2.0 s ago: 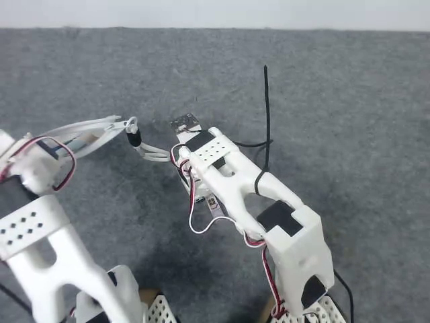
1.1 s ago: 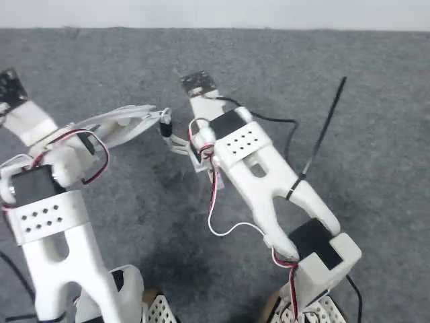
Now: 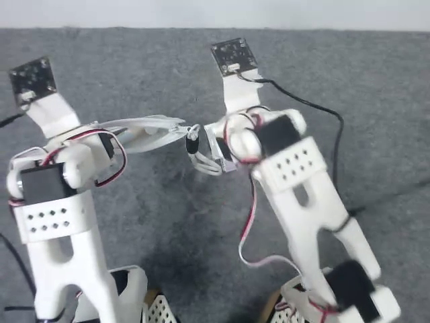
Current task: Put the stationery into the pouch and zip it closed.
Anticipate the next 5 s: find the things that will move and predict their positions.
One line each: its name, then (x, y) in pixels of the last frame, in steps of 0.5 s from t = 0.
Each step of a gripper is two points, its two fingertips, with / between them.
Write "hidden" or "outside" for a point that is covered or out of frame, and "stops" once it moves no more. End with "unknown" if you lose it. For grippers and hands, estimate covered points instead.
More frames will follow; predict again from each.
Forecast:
translucent mesh zip pouch: (139, 134) (139, 134) (148, 134) (154, 135) (155, 135) (155, 136) (157, 135) (157, 134) (153, 135) (142, 139) (128, 140)
lilac eraser: (226, 156) (210, 150) (207, 143) (210, 137) (198, 129) (186, 132) (177, 137) (174, 140) (174, 142) hidden hidden
left gripper: (103, 130)/(107, 134) (104, 130)/(108, 134) (112, 129)/(116, 133) (119, 129)/(123, 133) (122, 129)/(126, 133) (122, 129)/(126, 133) (122, 129)/(126, 133) (122, 129)/(126, 134) (118, 130)/(122, 134) (104, 131)/(108, 135) (86, 132)/(90, 136)
right gripper: (217, 149)/(231, 144) (197, 149)/(215, 141) (194, 143)/(214, 137) (196, 136)/(217, 129) (183, 127)/(204, 119) (171, 128)/(189, 120) (164, 133)/(178, 122) (157, 138)/(173, 121) (158, 144)/(179, 122) (168, 150)/(189, 127) (174, 158)/(193, 139)

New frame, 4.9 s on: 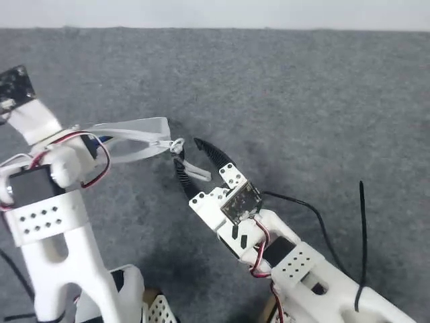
translucent mesh zip pouch: (128, 140) (128, 140) (128, 141) (128, 141) (128, 141) (128, 141) (128, 141) (130, 141) (133, 141) (140, 141) (155, 143)
left gripper: (86, 132)/(90, 136) (86, 132)/(91, 136) (87, 133)/(91, 137) (87, 133)/(91, 137) (87, 133)/(91, 137) (87, 133)/(91, 137) (87, 133)/(91, 137) (90, 132)/(94, 136) (94, 132)/(98, 136) (107, 130)/(117, 136) (135, 126)/(158, 138)
right gripper: (175, 158)/(194, 138) (171, 160)/(189, 143) (167, 156)/(185, 139) (168, 158)/(182, 145) (169, 161)/(187, 143) (166, 155)/(186, 136) (166, 156)/(182, 147) (167, 166)/(182, 156) (168, 176)/(182, 164) (171, 186)/(185, 172) (177, 195)/(191, 181)

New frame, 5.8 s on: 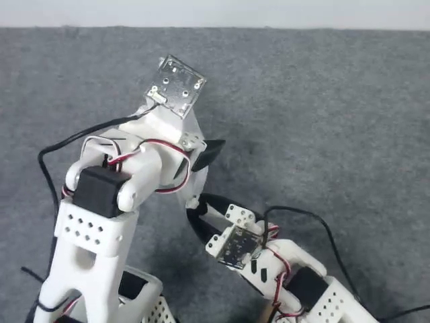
translucent mesh zip pouch: (179, 147) (189, 142) (198, 137) (208, 132) (225, 140) (228, 137) (233, 141) (236, 151) (236, 151) (233, 146) (230, 141)
lilac eraser: hidden hidden hidden hidden (202, 149) (206, 148) (211, 154) (215, 163) (215, 164) (214, 160) (213, 155)
left gripper: (180, 121)/(225, 141) (168, 123)/(212, 138) (156, 126)/(199, 136) (144, 128)/(186, 134) (125, 143)/(171, 145) (129, 161)/(177, 180) (158, 166)/(200, 191) (185, 165)/(214, 198) (204, 168)/(218, 203) (208, 169)/(217, 193) (212, 170)/(217, 183)
right gripper: (187, 209)/(201, 194) (188, 205)/(202, 191) (188, 202)/(202, 187) (189, 199)/(203, 183) (204, 184)/(219, 170) (213, 181)/(228, 168) (219, 187)/(234, 175) (218, 202)/(232, 187) (214, 206)/(229, 191) (223, 194)/(237, 180) (231, 182)/(246, 169)

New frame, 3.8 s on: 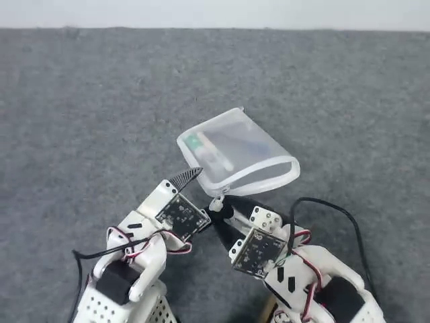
translucent mesh zip pouch: (237, 153) (234, 148) (231, 143) (226, 141) (225, 141) (225, 141) (226, 142) (229, 144) (261, 160) stops
lilac eraser: (216, 166) (215, 162) (213, 157) (211, 155) (210, 155) (210, 155) (210, 156) (211, 157) (256, 178) stops
left gripper: (203, 168)/(218, 207) (207, 169)/(217, 197) (210, 169)/(217, 187) (206, 169)/(212, 183) (204, 169)/(210, 184) (204, 170)/(210, 184) (204, 170)/(210, 184) (206, 169)/(212, 184) (181, 164)/(218, 181) (162, 162)/(200, 174) (143, 161)/(182, 166)
right gripper: (211, 211)/(225, 196) (219, 199)/(234, 185) (228, 187)/(242, 173) (243, 163)/(258, 154) (262, 146)/(277, 138) (278, 135)/(293, 128) (292, 127)/(308, 121) (304, 125)/(319, 120) (318, 129)/(356, 128) (302, 144)/(329, 142) (286, 158)/(303, 156)

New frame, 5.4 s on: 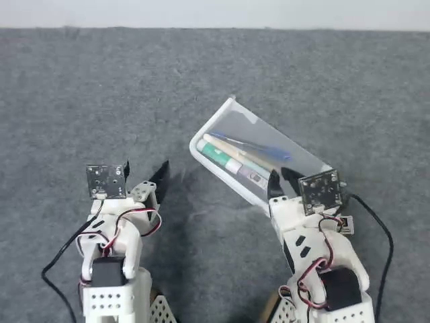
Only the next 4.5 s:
left gripper: (128, 160)/(168, 160) (134, 181)/(177, 184) (137, 197)/(183, 203) (140, 200)/(161, 202) (142, 201)/(150, 203) stops
right gripper: (273, 170)/(282, 168) (269, 180)/(277, 178) (264, 191)/(272, 189) (263, 206)/(271, 204) (263, 213)/(272, 211) (264, 213)/(272, 211) (266, 211)/(274, 209) (269, 209)/(276, 207) stops

